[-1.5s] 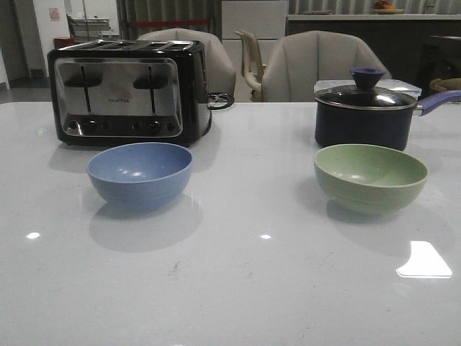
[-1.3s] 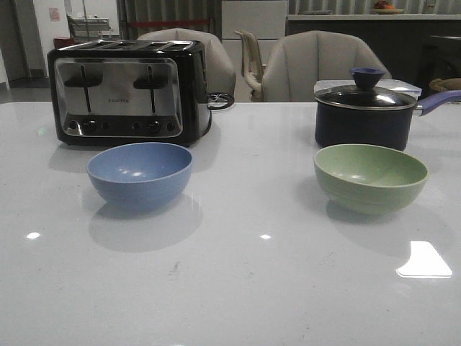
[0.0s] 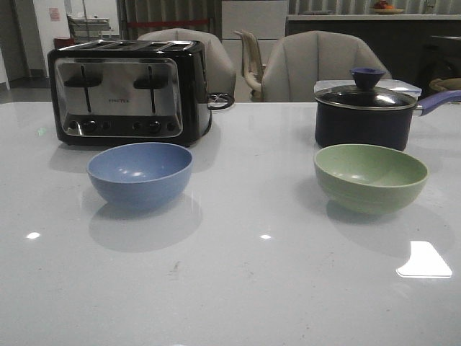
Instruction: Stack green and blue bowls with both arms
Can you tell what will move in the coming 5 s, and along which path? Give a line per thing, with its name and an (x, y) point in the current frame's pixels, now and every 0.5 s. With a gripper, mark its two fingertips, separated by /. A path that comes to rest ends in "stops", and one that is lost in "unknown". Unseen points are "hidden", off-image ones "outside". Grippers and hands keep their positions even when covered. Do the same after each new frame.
green bowl: (371, 179) (371, 179) (371, 179) (371, 179) (369, 177) (356, 164) (313, 170) (221, 206) (206, 222) stops
robot's right gripper: outside outside outside outside (393, 169)/(442, 175) (400, 183)/(415, 185) (335, 142)/(348, 142) (247, 199)/(260, 196) (235, 193)/(262, 189) (294, 95)/(324, 91) (419, 89)/(452, 81)

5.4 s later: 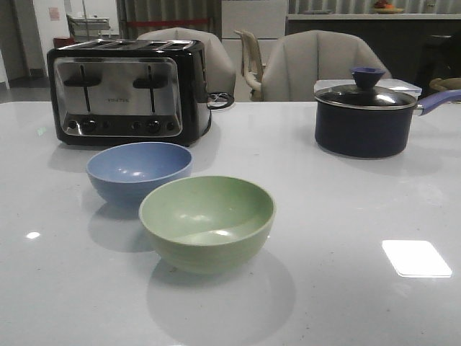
blue bowl: (140, 176) (140, 176) (140, 176) (140, 176) (135, 173) (120, 132) (181, 137) (206, 186) (207, 199) stops
robot's left gripper: outside outside/(20, 118) (51, 147)/(96, 147) (86, 173)/(122, 174) (99, 176)/(108, 176) (80, 124)/(90, 124) (140, 132)/(150, 131) (177, 173)/(187, 174) (143, 151)/(177, 159) outside outside

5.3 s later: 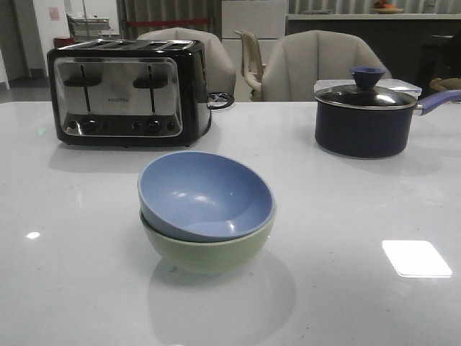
robot's right gripper: (455, 66)/outside (455, 66)/outside outside outside outside outside outside outside outside outside outside

